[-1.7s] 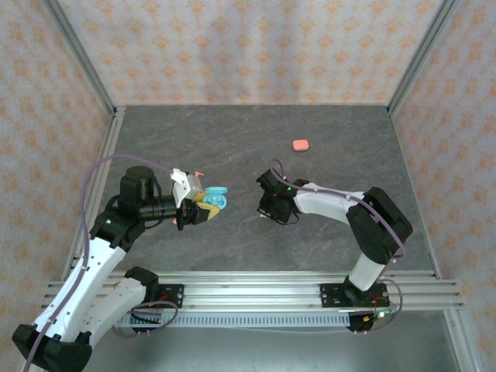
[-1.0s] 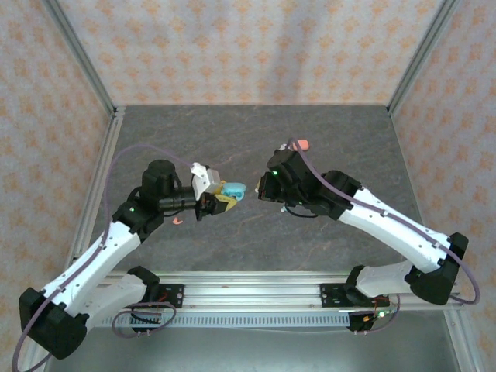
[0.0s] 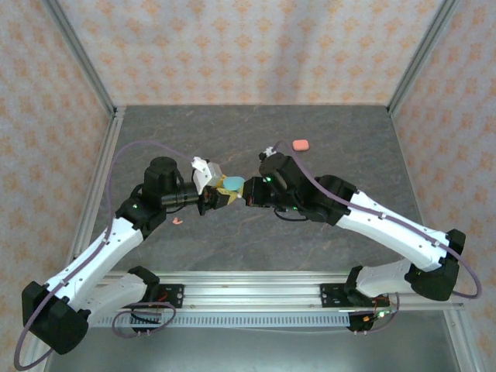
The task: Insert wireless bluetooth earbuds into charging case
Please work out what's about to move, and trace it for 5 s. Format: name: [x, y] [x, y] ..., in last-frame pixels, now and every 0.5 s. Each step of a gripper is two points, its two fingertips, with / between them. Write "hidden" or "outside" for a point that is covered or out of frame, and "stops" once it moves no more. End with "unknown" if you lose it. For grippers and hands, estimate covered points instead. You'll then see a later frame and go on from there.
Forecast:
blue charging case: [233, 184] [233, 181] [233, 178] [233, 175] [233, 174] hidden hidden hidden hidden hidden hidden
robot's right gripper: [243, 191]/[244, 190] [241, 181]/[243, 181] [237, 175]/[238, 174] [234, 176]/[236, 175] [233, 177]/[235, 176] [231, 179]/[234, 178] [229, 180]/[239, 177] [231, 180]/[242, 178] [230, 179]/[241, 178] [229, 179]/[239, 178] [244, 174]/[255, 173]

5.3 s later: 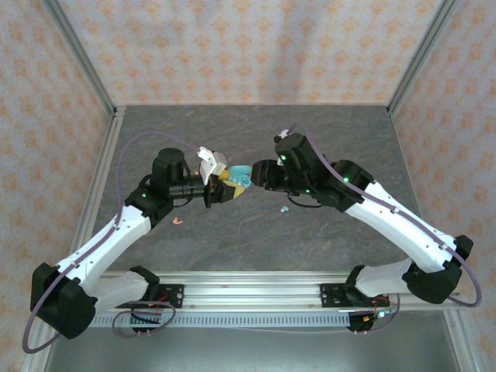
robot's left gripper: [239, 179]/[242, 186] [237, 177]/[240, 183] [235, 179]/[238, 185] [233, 181]/[237, 187] [232, 182]/[236, 188] stops
robot's right gripper: [252, 174]/[263, 174] [290, 198]/[299, 200] [277, 206]/[288, 209] [276, 212]/[288, 217] [273, 204]/[286, 207] [274, 198]/[287, 198] [276, 205]/[284, 201] [279, 207]/[284, 202] [280, 209]/[285, 205] [282, 206]/[284, 205] [278, 191]/[279, 191]

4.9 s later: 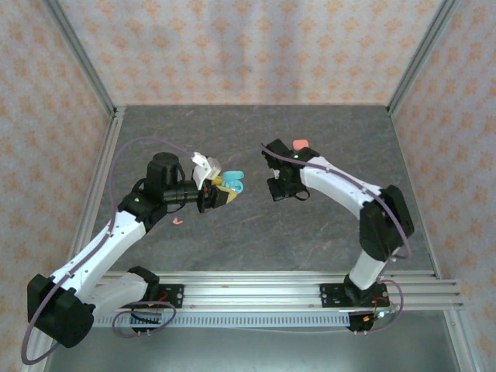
robot's right gripper: [280, 194]/[281, 194] [268, 182]/[269, 182] [251, 183]/[251, 183] [245, 182]/[245, 182] [241, 178]/[242, 178] stops

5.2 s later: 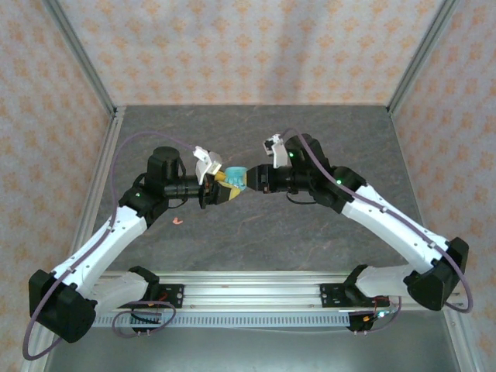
blue charging case: [236, 177] [236, 169] [236, 160] [237, 161] [237, 161] [236, 162] [238, 163] [238, 164] [237, 166] stops
blue earbud: [231, 181] [231, 173] [232, 164] [233, 166] [232, 166] [232, 166] [233, 168] [234, 169] stops
blue earbud: [240, 184] [241, 176] [241, 166] [241, 168] [241, 168] [240, 169] [241, 170] [243, 172] stops
robot's left gripper: [235, 181]/[238, 188] [236, 177]/[239, 184] [237, 165]/[240, 172] [238, 166]/[241, 173] [238, 166]/[242, 173] [235, 164]/[241, 179] [228, 169]/[235, 188] [235, 161]/[241, 179] [239, 163]/[244, 181] stops
robot's right gripper: [243, 180]/[249, 178] [255, 171]/[263, 170] [244, 171]/[251, 173] [239, 166]/[244, 169] [238, 166]/[241, 168] [238, 166]/[240, 167] [243, 164]/[244, 166] [241, 170]/[243, 171] stops

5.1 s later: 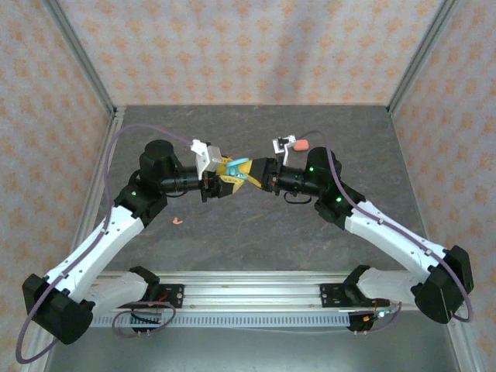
blue charging case: [237, 169] [238, 169] [239, 168] [239, 168] [239, 167] [241, 170] [235, 173] [225, 173] stops
robot's left gripper: [240, 167]/[243, 179] [241, 166]/[244, 177] [242, 166]/[245, 177] [241, 166]/[245, 177] [240, 164]/[245, 180] [210, 157]/[225, 180] [189, 169]/[211, 186] [186, 177]/[209, 192] [184, 174]/[209, 188] [183, 170]/[209, 182] [186, 172]/[211, 184]
robot's right gripper: [241, 170]/[242, 172] [241, 168]/[244, 172] [242, 164]/[246, 169] [242, 164]/[245, 168] [243, 165]/[244, 167] [251, 161]/[253, 164] [234, 167]/[238, 170] [225, 168]/[228, 170] [244, 159]/[258, 160] [291, 144]/[310, 142] [293, 146]/[315, 144]

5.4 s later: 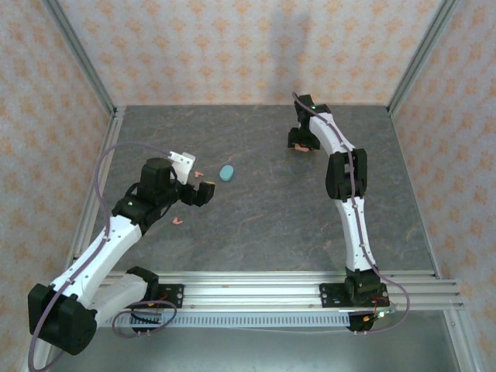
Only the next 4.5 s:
pink charging case: [301, 146] [291, 173] [280, 199] [278, 204] [278, 204] [278, 204] [269, 177] [264, 166] [262, 162] [261, 158]
robot's left gripper: [186, 172]/[211, 184] [182, 172]/[208, 180] [186, 175]/[211, 182] [186, 178]/[211, 184] [187, 178]/[211, 185] [190, 180]/[214, 187] [215, 178]/[233, 190] [248, 166]/[260, 176] [261, 158]/[268, 164] [264, 158]/[267, 161]
robot's right gripper: [293, 147]/[308, 146] [287, 172]/[300, 171] [269, 204]/[287, 204] [265, 207]/[285, 210] [267, 201]/[286, 204] [271, 201]/[285, 203] [265, 173]/[278, 177] [257, 161]/[268, 167] [257, 158]/[267, 164] [255, 154]/[268, 163]

